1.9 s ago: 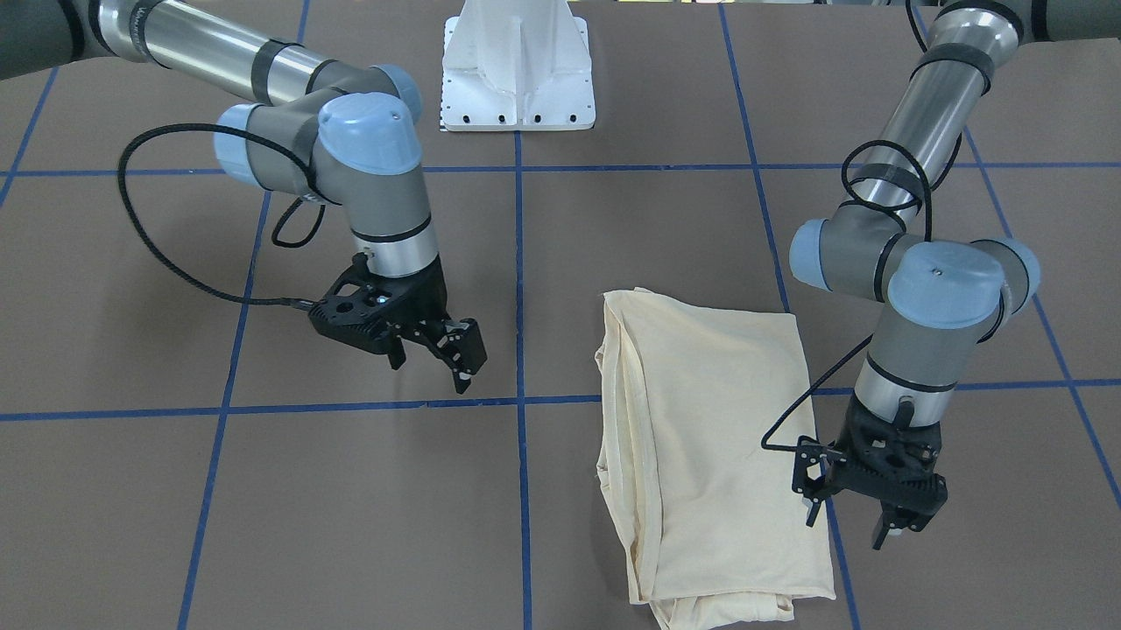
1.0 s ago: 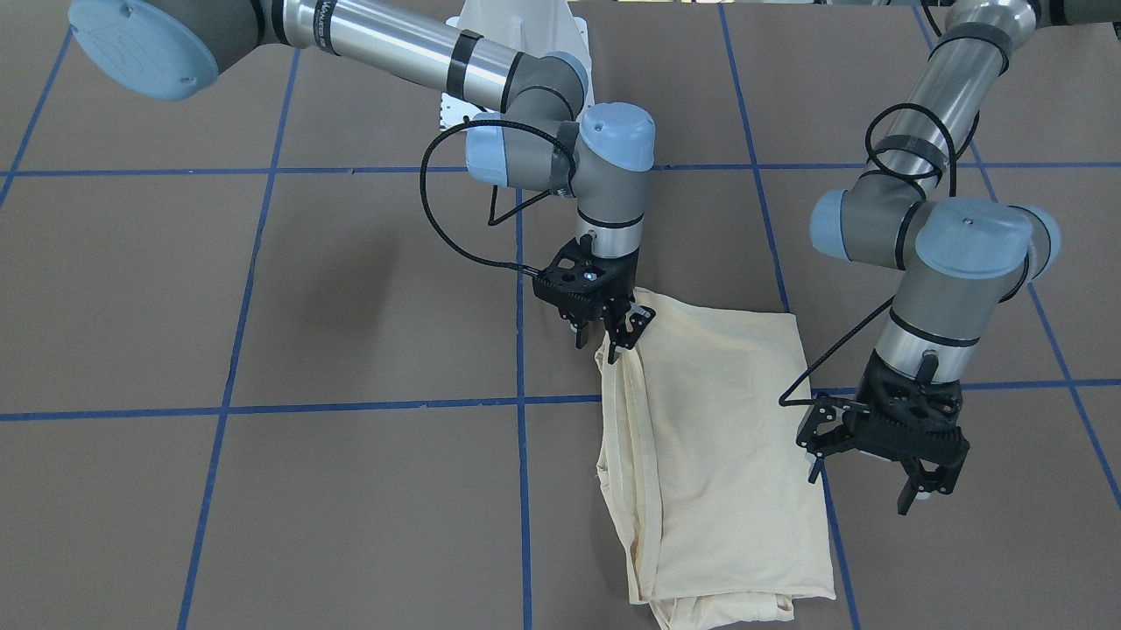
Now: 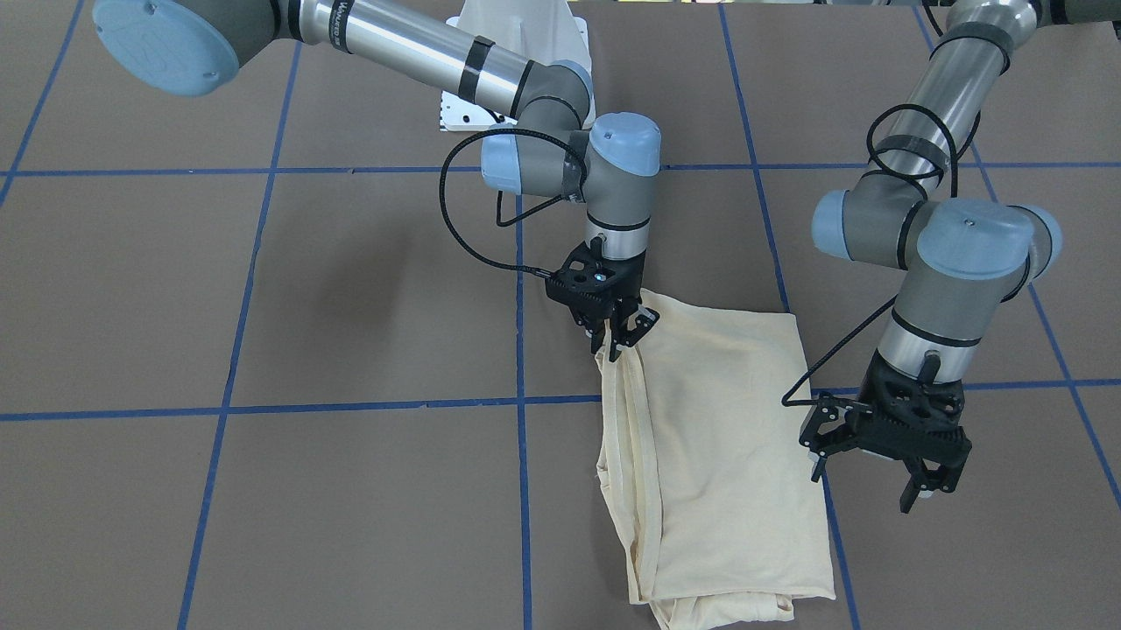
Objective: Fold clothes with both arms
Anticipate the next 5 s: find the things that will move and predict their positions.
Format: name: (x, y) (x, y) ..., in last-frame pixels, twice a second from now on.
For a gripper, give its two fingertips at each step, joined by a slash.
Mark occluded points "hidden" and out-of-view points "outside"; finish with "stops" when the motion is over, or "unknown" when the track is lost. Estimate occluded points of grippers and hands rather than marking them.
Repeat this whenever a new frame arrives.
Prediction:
cream folded shirt: (713, 457) (658, 418) (603, 378) (559, 347) (551, 340) (548, 338) stops
robot's left gripper: (899, 505)/(818, 476) (900, 503)/(820, 475) (892, 493)/(812, 463) (888, 489)/(809, 459) (884, 487)/(806, 457) (885, 486)/(807, 456) (886, 485)/(809, 455) (887, 483)/(810, 454) (888, 482)/(810, 453) (886, 480)/(809, 451) (839, 430)/(767, 400)
robot's right gripper: (614, 359)/(594, 350) (606, 355)/(605, 355) (519, 315)/(518, 314) (452, 246)/(451, 245) (449, 248)/(431, 243) (487, 247)/(433, 243) (490, 235)/(453, 240) (470, 239)/(470, 239) (439, 238)/(438, 238) (458, 223)/(434, 220) (449, 240)/(391, 233)

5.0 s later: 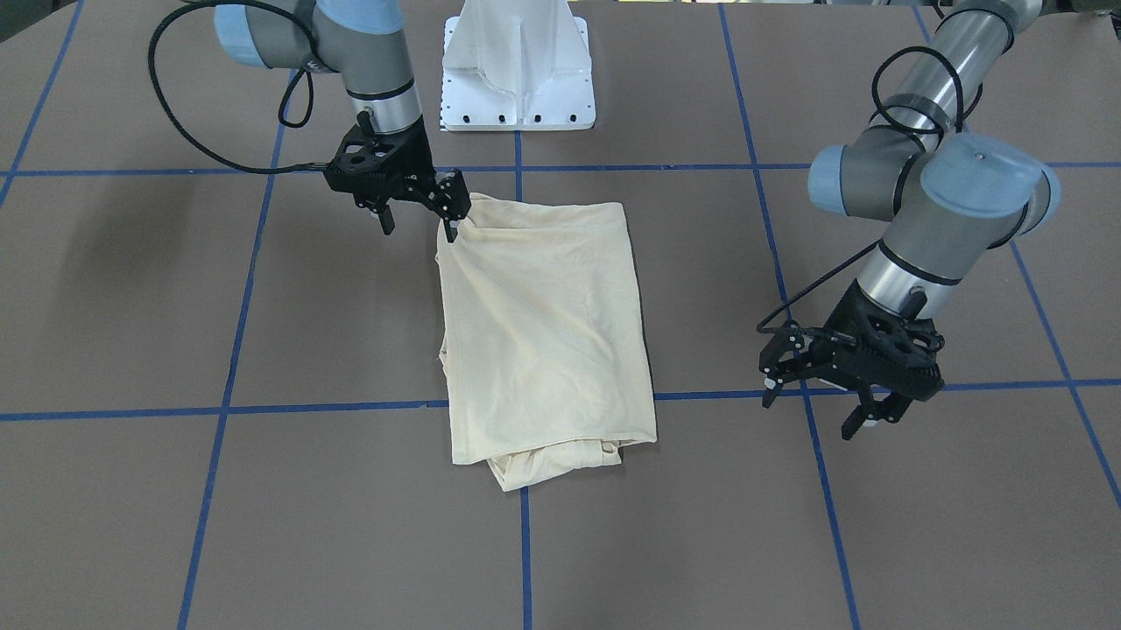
robot's left gripper: (842, 434)/(769, 404) (727, 277)/(668, 251) (655, 218)/(607, 203) (634, 223)/(606, 218) (633, 221)/(607, 216) (630, 215)/(604, 210) (621, 214)/(611, 212) (619, 213)/(618, 213) (628, 213)/(614, 211) stops
robot's right gripper: (450, 239)/(393, 232) (381, 244)/(322, 243) (337, 248)/(279, 248) stops

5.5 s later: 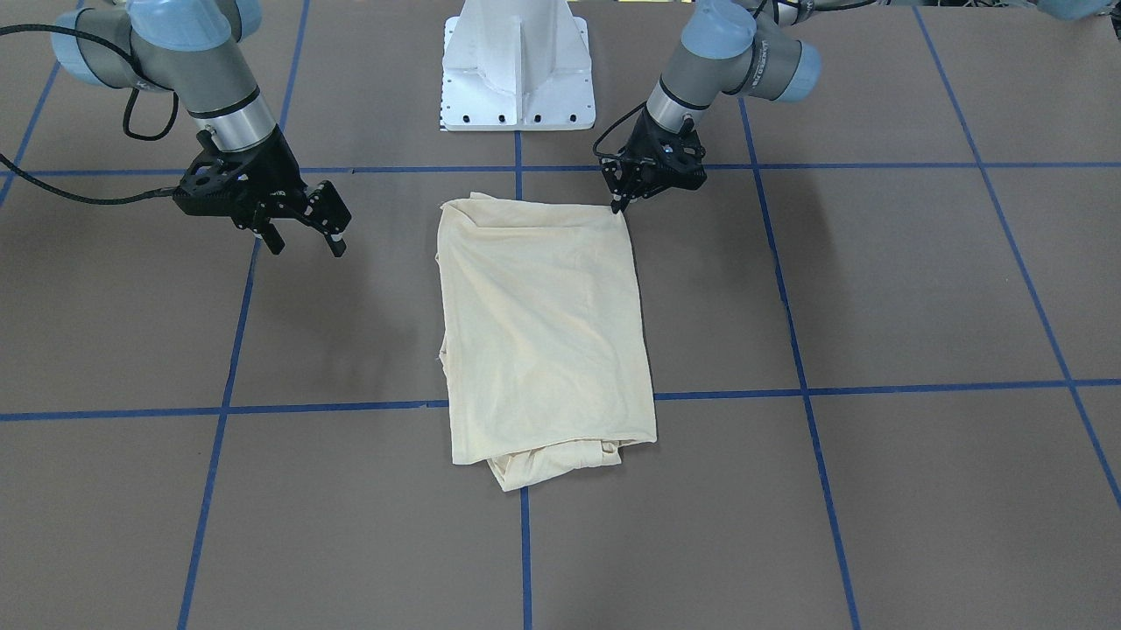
cream folded shirt: (543, 336) (543, 336) (543, 336) (543, 336) (543, 336) (543, 336) (543, 336) (542, 331) (531, 268) (525, 213) (527, 211)
robot's left gripper: (618, 210)/(616, 209) (618, 208)/(617, 208) (619, 209)/(618, 209) (619, 209)/(618, 209) (618, 207)/(617, 207) (618, 206)/(617, 206) (617, 205)/(616, 205) (613, 200)/(612, 200) (606, 154)/(605, 154) (604, 67)/(603, 66) (592, 155)/(591, 155)
robot's right gripper: (340, 254)/(283, 252) (413, 238)/(364, 225) (476, 213)/(438, 194) (491, 211)/(459, 191) (486, 212)/(466, 198) (482, 215)/(468, 204) (480, 217)/(478, 215) (475, 211)/(473, 210) (462, 148)/(460, 147) (441, 85)/(440, 84) (452, 185)/(450, 184)

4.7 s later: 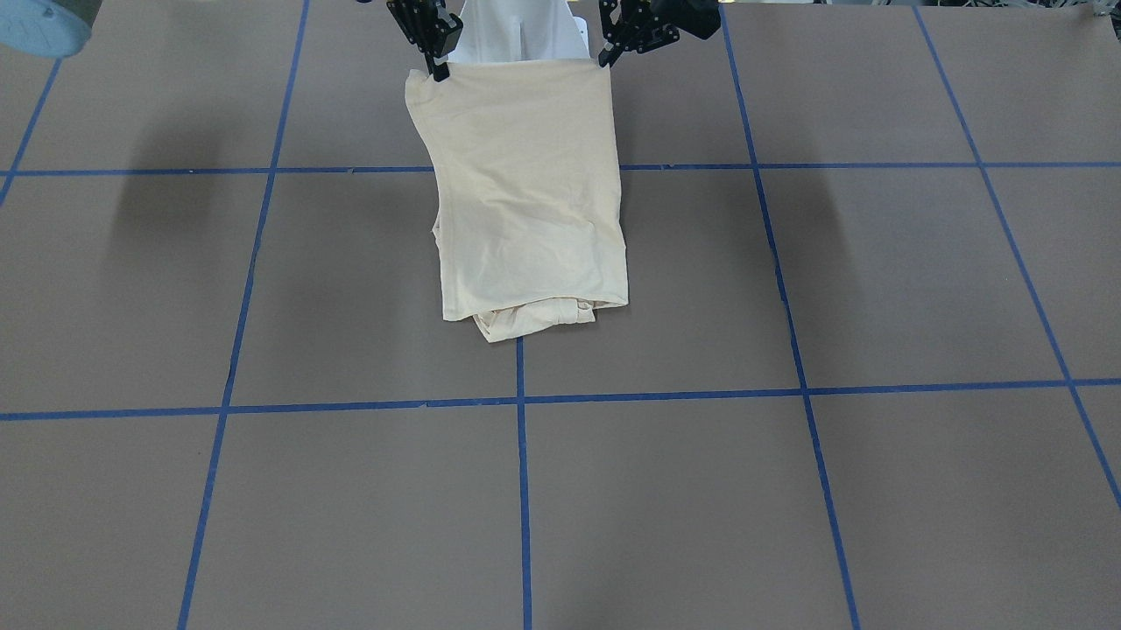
cream folded shirt: (524, 193) (529, 224) (534, 256) (536, 270) stops
robot's left gripper: (597, 83)/(596, 83) (607, 197)/(606, 197) (635, 261)/(634, 260) (631, 284)/(630, 284) (676, 296)/(632, 284) (805, 285)/(736, 258) (1062, 282)/(975, 251) outside outside outside/(1106, 165) outside/(1118, 164)
robot's right gripper: (441, 114)/(440, 113) (458, 224)/(456, 223) (463, 251)/(462, 250) (468, 280)/(465, 278) (448, 321)/(406, 299) (266, 307)/(192, 287) outside outside outside outside outside

